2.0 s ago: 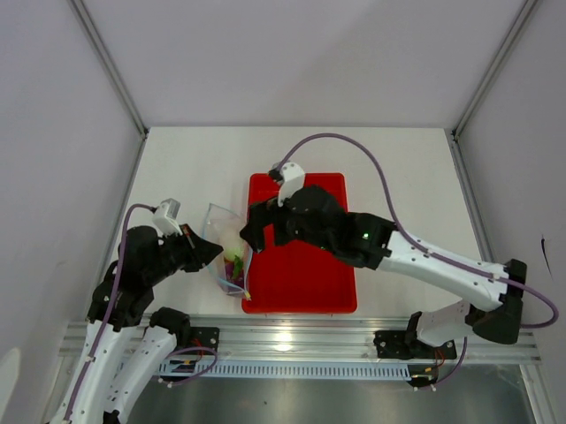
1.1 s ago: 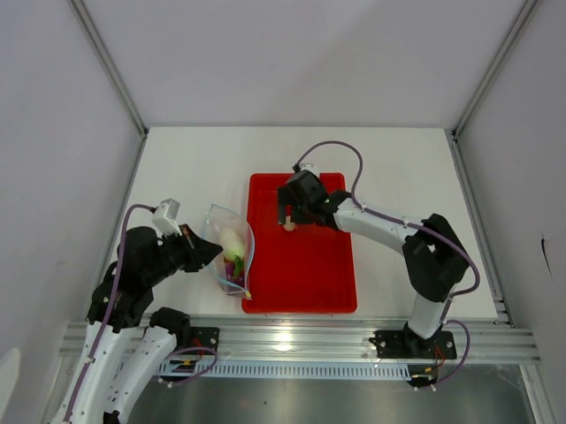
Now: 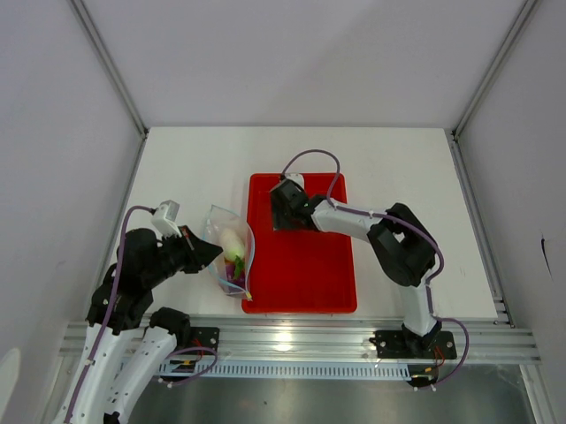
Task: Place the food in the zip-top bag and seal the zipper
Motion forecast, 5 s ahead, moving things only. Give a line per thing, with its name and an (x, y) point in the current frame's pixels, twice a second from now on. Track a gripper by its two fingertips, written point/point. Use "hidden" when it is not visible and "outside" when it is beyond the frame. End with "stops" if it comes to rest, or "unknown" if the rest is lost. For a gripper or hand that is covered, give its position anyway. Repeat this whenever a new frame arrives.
garlic bulb: hidden hidden (281, 219) (263, 245) (237, 252) (234, 252) (238, 253) stops
robot's right gripper: (277, 225)/(295, 223) (284, 223)/(292, 222) (282, 219)/(291, 216) (261, 253)/(269, 246) (225, 251)/(233, 244) (216, 238)/(240, 222) (240, 214)/(267, 198) (299, 186)/(325, 184) (287, 206)/(313, 203) (278, 197)/(304, 194) (284, 202)/(305, 199)

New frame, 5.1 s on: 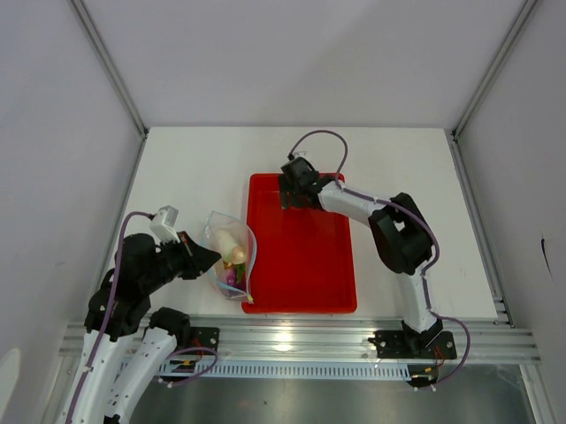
clear zip-top bag: (230, 254) (230, 254) (229, 254) (229, 254) (230, 254) (231, 254) (231, 253) (227, 248) (213, 234) (207, 240) (195, 234)
garlic bulb: (237, 255) (237, 254) (238, 253) (238, 253) (239, 253) (241, 253) (240, 252) (231, 245) (198, 225) hidden hidden
orange fruit: hidden hidden hidden (226, 233) (232, 257) (237, 278) (235, 276) (231, 260) (215, 233) (202, 257) (192, 261)
robot's left gripper: (219, 254)/(219, 254) (220, 253)/(220, 253) (220, 252)/(220, 252) (220, 252)/(220, 252) (220, 252)/(220, 252) (219, 251)/(219, 251) (218, 249)/(218, 249) (217, 249)/(217, 249) (200, 235)/(200, 235) (211, 259)/(211, 259) (180, 239)/(180, 239)
robot's right gripper: (286, 203)/(307, 200) (264, 203)/(290, 193) (237, 243)/(258, 224) (214, 248)/(241, 226) (219, 241)/(247, 219) (255, 297)/(271, 271) (238, 301)/(242, 295) (241, 281)/(241, 280) (231, 227)/(232, 226) (227, 240)/(228, 239) (203, 217)/(204, 216)

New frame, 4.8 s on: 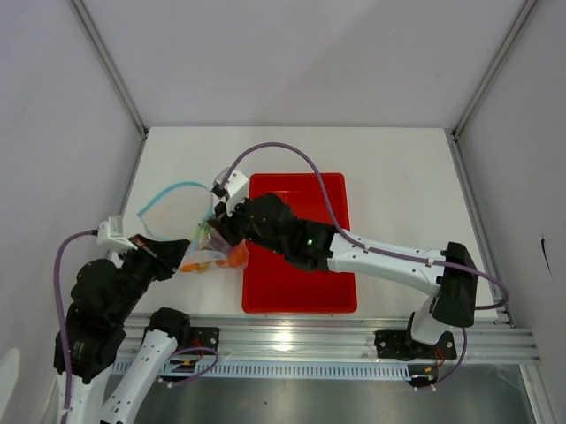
clear zip-top bag: (195, 230) (196, 243) (191, 248) (193, 249) (193, 249) (193, 248) (190, 243) (196, 254) (198, 274) (186, 258) (197, 255)
orange fruit: (190, 261) (195, 261) (191, 277) (193, 280) (193, 280) (195, 279) (200, 269) (204, 274) (210, 294) (188, 285) (192, 286)
robot's left gripper: (187, 240)/(187, 240) (196, 259)/(196, 259) (184, 253)/(184, 253) (186, 254)/(186, 254) (188, 254)/(188, 254) (188, 254)/(188, 254) (184, 253)/(184, 253) (128, 253)/(129, 252) (131, 247)/(148, 238) (163, 241)/(189, 242) (177, 242)/(202, 245)
robot's right gripper: (210, 219)/(211, 218) (211, 237)/(212, 236) (210, 248)/(224, 228) (226, 243)/(239, 220) (212, 244)/(220, 226) (210, 244)/(210, 244) (208, 225)/(208, 225) (229, 240)/(229, 240) (202, 243)/(202, 243) (196, 239)/(196, 239) (220, 249)/(220, 249)

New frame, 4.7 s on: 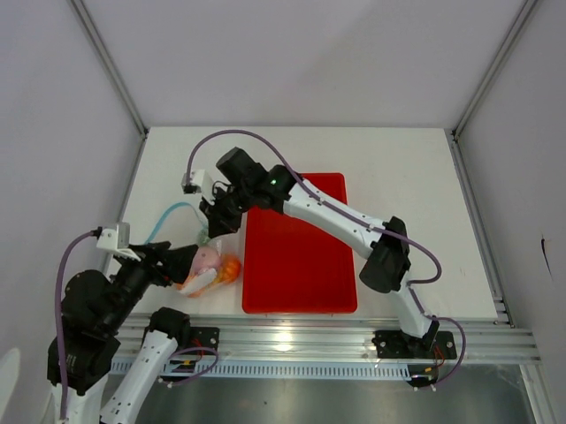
orange fruit: (191, 285) (193, 288) (198, 284) (200, 283) (202, 279) (203, 279) (203, 279) (203, 279) (201, 281) stops
robot's left gripper: (170, 241)/(195, 244) (185, 240)/(211, 248) (193, 236)/(219, 246) (199, 242)/(217, 247) (206, 246)/(206, 246) (207, 245)/(207, 245) (207, 245)/(207, 245) (207, 245)/(207, 245) (207, 245)/(207, 245) (199, 244)/(210, 245) (194, 219)/(215, 226)
robot's right gripper: (210, 236)/(210, 236) (219, 247)/(219, 247) (220, 241)/(220, 241) (223, 237)/(223, 237) (226, 253)/(230, 229) (227, 246)/(237, 221) (212, 242)/(219, 225) (209, 242)/(213, 228) (212, 241)/(214, 234) (213, 239)/(213, 239) (215, 243)/(215, 243)

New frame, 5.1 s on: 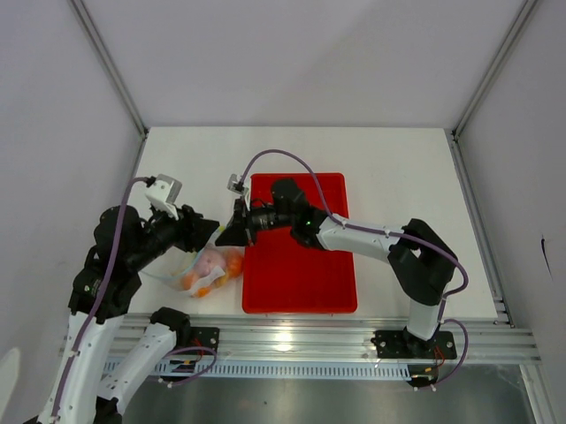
robot's left gripper: (203, 215)/(218, 222) (211, 218)/(223, 225) (214, 222)/(224, 228) (216, 225)/(223, 228) (221, 226)/(221, 226) (215, 227)/(215, 227) (215, 230)/(215, 230) (219, 229)/(219, 229) stops

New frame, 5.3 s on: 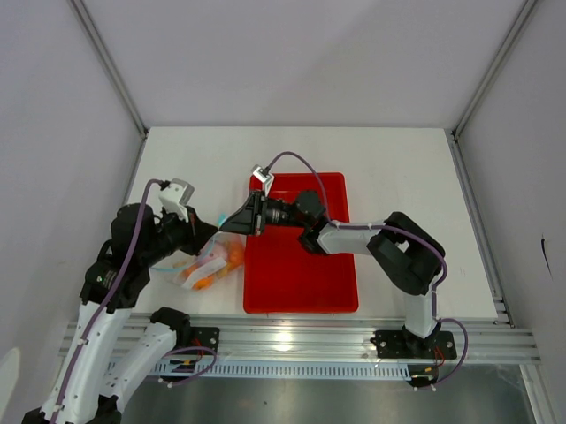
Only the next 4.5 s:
clear zip-top bag: (202, 259) (201, 260) (199, 266) (199, 266) (199, 269) (199, 268) (200, 261) (210, 243) (206, 236) (200, 234)
garlic bulb: hidden hidden hidden hidden hidden hidden (194, 290) (200, 278) (193, 270) (186, 267)
orange fruit: (202, 278) (208, 279) (208, 287) (210, 287) (209, 289) (208, 289) (212, 280) (220, 264) (215, 257) (208, 256)
robot's left gripper: (215, 227)/(215, 227) (200, 234)/(200, 234) (198, 235)/(198, 235) (201, 236)/(201, 236) (203, 238)/(203, 238) (200, 237)/(200, 237) (192, 237)/(192, 237) (183, 243)/(183, 243) (169, 246)/(169, 246) (154, 243)/(154, 243)
robot's right gripper: (219, 226)/(219, 226) (223, 216)/(223, 216) (217, 239)/(216, 228) (215, 237)/(212, 225) (210, 247)/(208, 242) (202, 245)/(202, 245) (203, 224)/(203, 224) (213, 198)/(213, 198) (212, 188)/(212, 188) (210, 186)/(210, 186)

